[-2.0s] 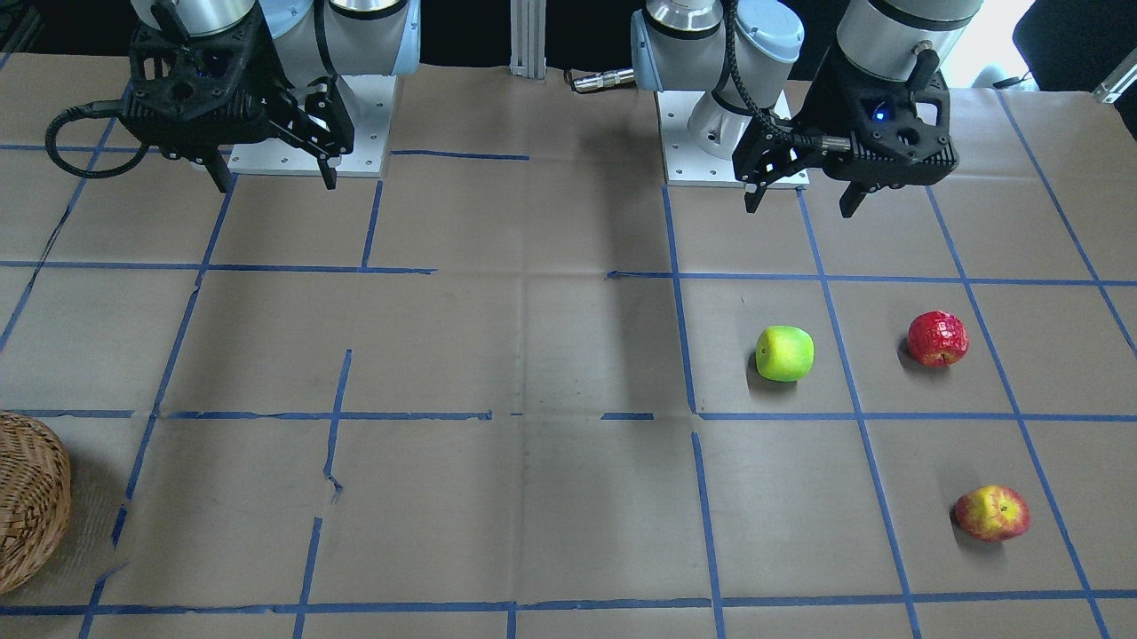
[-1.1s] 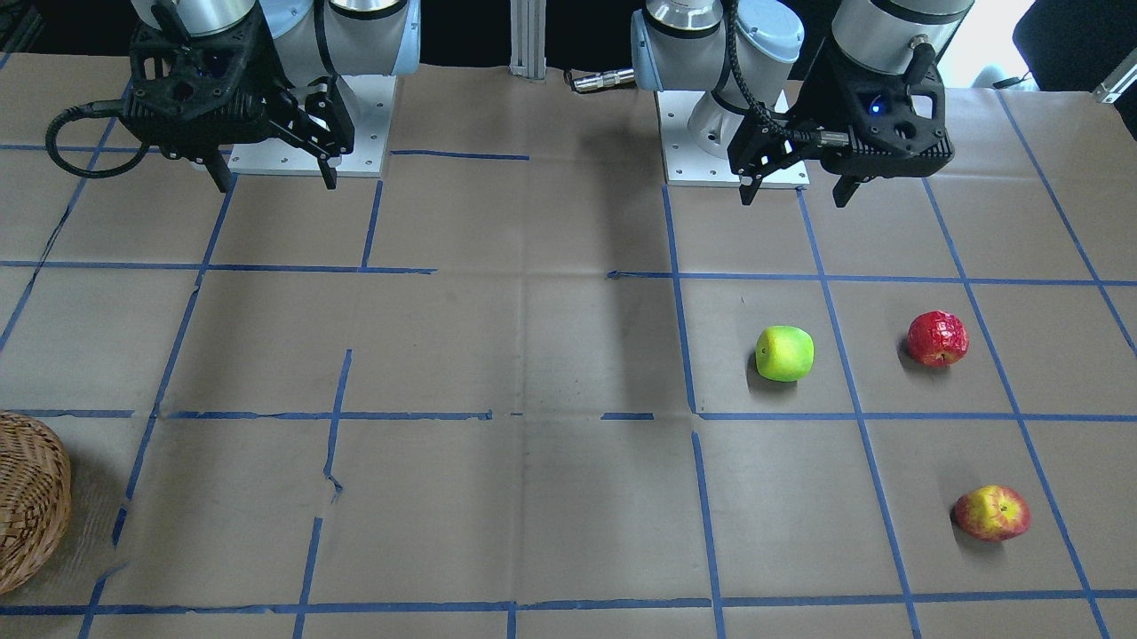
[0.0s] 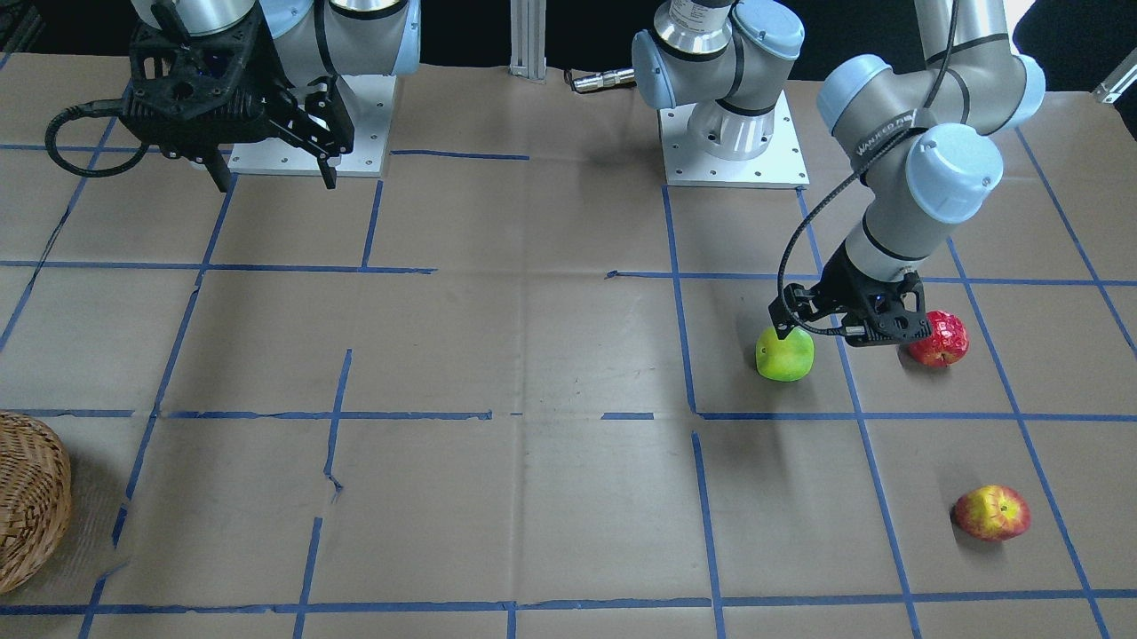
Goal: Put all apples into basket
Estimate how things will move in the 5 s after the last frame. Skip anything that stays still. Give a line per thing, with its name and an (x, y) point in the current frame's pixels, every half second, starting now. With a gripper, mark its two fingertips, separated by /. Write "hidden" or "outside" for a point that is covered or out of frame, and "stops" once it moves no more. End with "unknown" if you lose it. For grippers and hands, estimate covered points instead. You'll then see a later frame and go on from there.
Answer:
green apple: (784, 353) (784, 353) (784, 353) (773, 355) (704, 363) (574, 394) (520, 407) stops
robot's left gripper: (839, 328)/(778, 333) (826, 343)/(769, 348) (815, 346)/(763, 350) (803, 351)/(762, 355) (732, 355)/(681, 352) (583, 383)/(533, 372) (549, 408)/(498, 395) (560, 403)/(491, 387) (760, 331)/(677, 331) (997, 290)/(921, 290) (1014, 317)/(948, 311)
robot's right gripper: (330, 184)/(234, 186) (330, 184)/(235, 186) (330, 183)/(234, 186) (330, 183)/(234, 185) (330, 183)/(234, 185) (330, 183)/(234, 185) (330, 183)/(234, 185) (332, 185)/(238, 188) (354, 240)/(264, 239) (443, 332)/(361, 328) (535, 389)/(462, 381)

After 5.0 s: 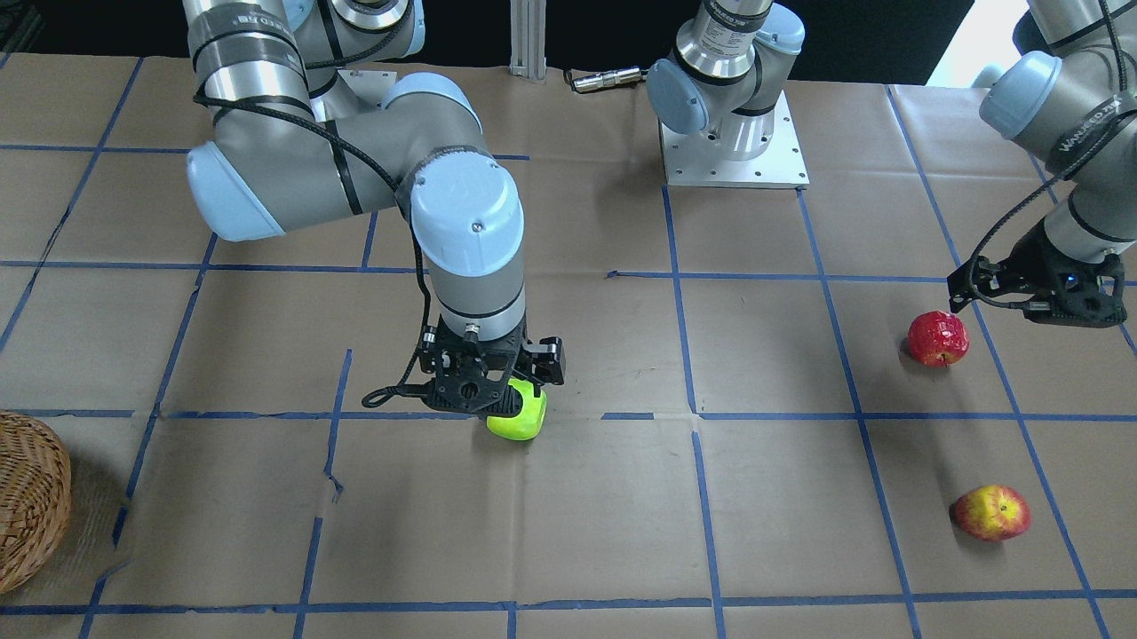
green apple: (515, 410) (515, 410) (515, 410) (429, 428) (307, 453) (75, 469) hidden hidden hidden hidden hidden
red apple: (936, 339) (936, 339) (936, 339) (938, 341) (939, 342) (811, 342) (606, 372) (573, 385) (539, 399) (511, 410) (510, 409)
robot's left gripper: (1017, 315)/(951, 310) (983, 349)/(922, 338) (967, 351)/(909, 340) (965, 341)/(909, 332) (957, 341)/(908, 336) (835, 334)/(779, 330) (633, 364)/(577, 359) (533, 421)/(479, 412) (539, 412)/(487, 403) (546, 411)/(482, 400) (683, 406)/(603, 400)
robot's right gripper: (532, 386)/(459, 379) (546, 411)/(479, 401) (544, 417)/(483, 405) (524, 421)/(473, 414) (341, 453)/(283, 446) (70, 466)/(1, 467) outside outside outside outside outside

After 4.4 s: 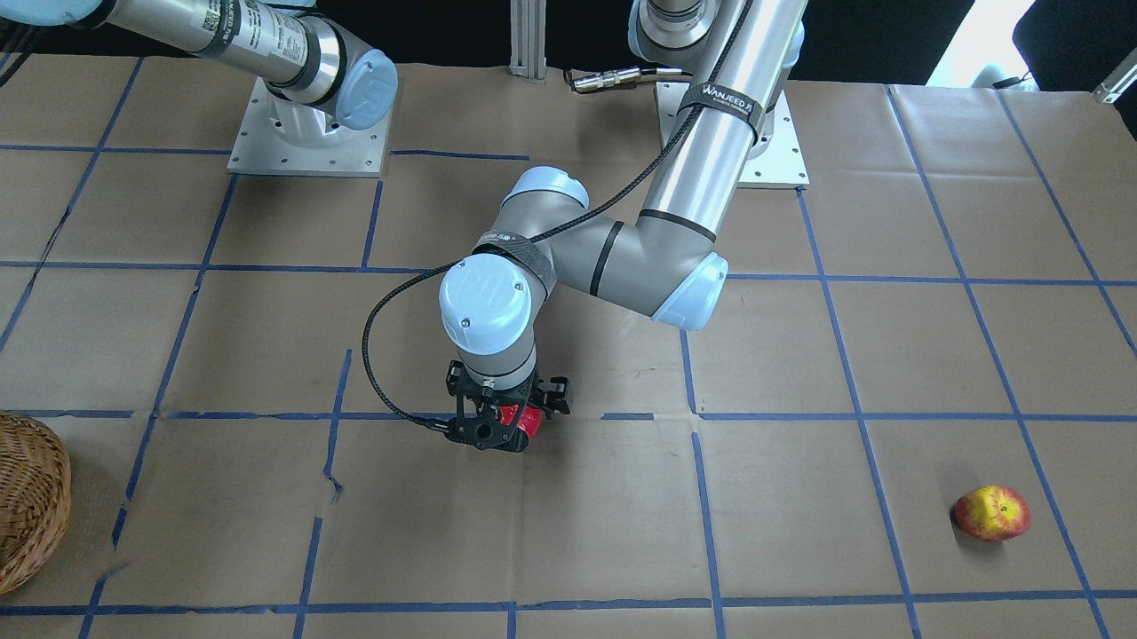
red apple: (512, 410) (510, 409) (508, 409) (507, 408) (506, 408) (506, 408) (463, 414) (391, 425) (259, 434) (59, 440) hidden
red-yellow apple: (990, 513) (990, 513) (990, 513) (990, 513) (990, 513) (990, 513) (971, 508) (941, 500) (834, 469) (610, 410) (528, 425)
robot's left gripper: (546, 409)/(484, 399) (627, 408)/(550, 401) (937, 416)/(856, 409) (1079, 470)/(1004, 455) (1069, 510)/(999, 496) (1043, 516)/(978, 504) (1028, 515)/(966, 504) (1013, 521)/(970, 514) (866, 471)/(816, 461) (613, 403)/(565, 394) (539, 428)/(495, 419)
robot's right gripper: outside outside (139, 424)/(42, 433) (404, 410)/(321, 399) (508, 408)/(444, 383) (524, 413)/(467, 386) (524, 423)/(473, 399) (501, 428)/(451, 411) (293, 449)/(232, 442) (54, 447)/outside outside

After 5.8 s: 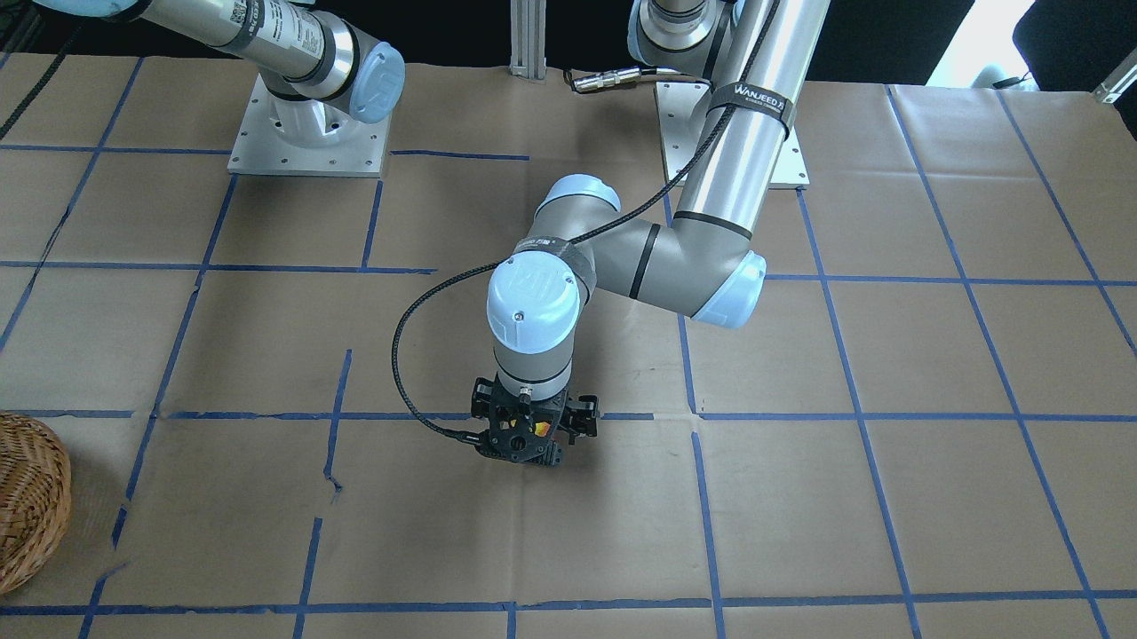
red-yellow apple: (529, 433) (529, 433) (529, 433) (529, 435) (529, 439) (529, 442) (429, 464) (274, 490) hidden hidden (0, 508)
robot's left gripper: (567, 435)/(504, 424) (606, 405)/(529, 395) (747, 309)/(656, 308) (820, 240)/(732, 239) (821, 208)/(739, 208) stops
robot's right gripper: outside outside (240, 452)/(152, 454) (461, 439)/(385, 430) (555, 443)/(487, 428) (565, 437)/(503, 423) (533, 446)/(488, 436) (311, 481)/(257, 473) (40, 490)/outside outside (6, 489)/outside

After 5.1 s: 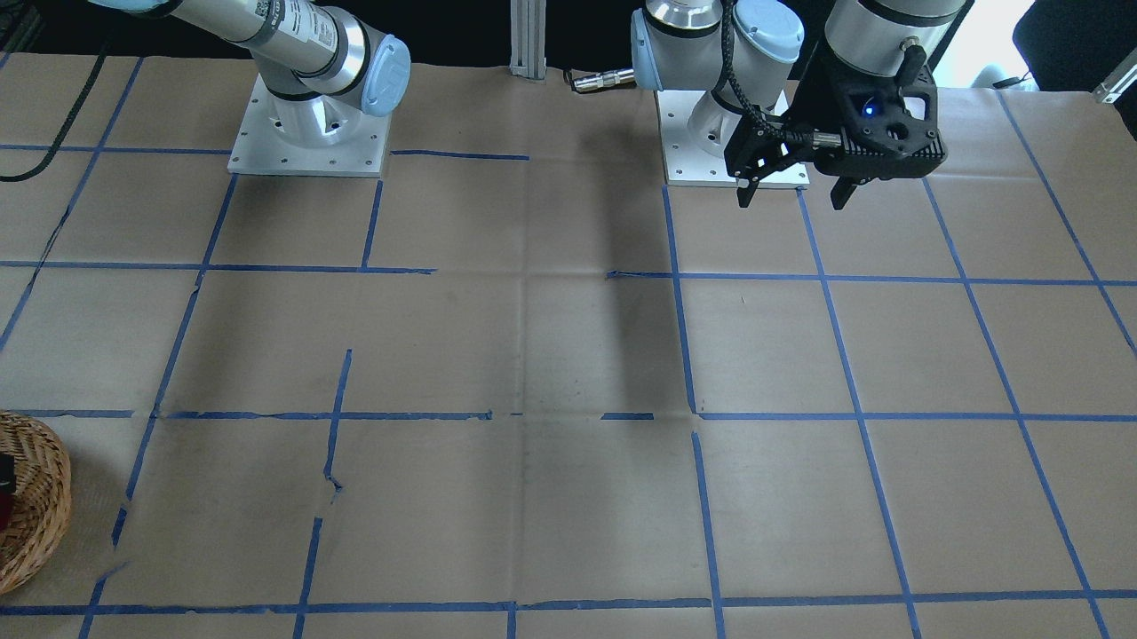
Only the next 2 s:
robot's right gripper: (7, 485)/outside (6, 433)/outside (158, 312)/(57, 315) (310, 234)/(218, 222) (329, 225)/(239, 214)

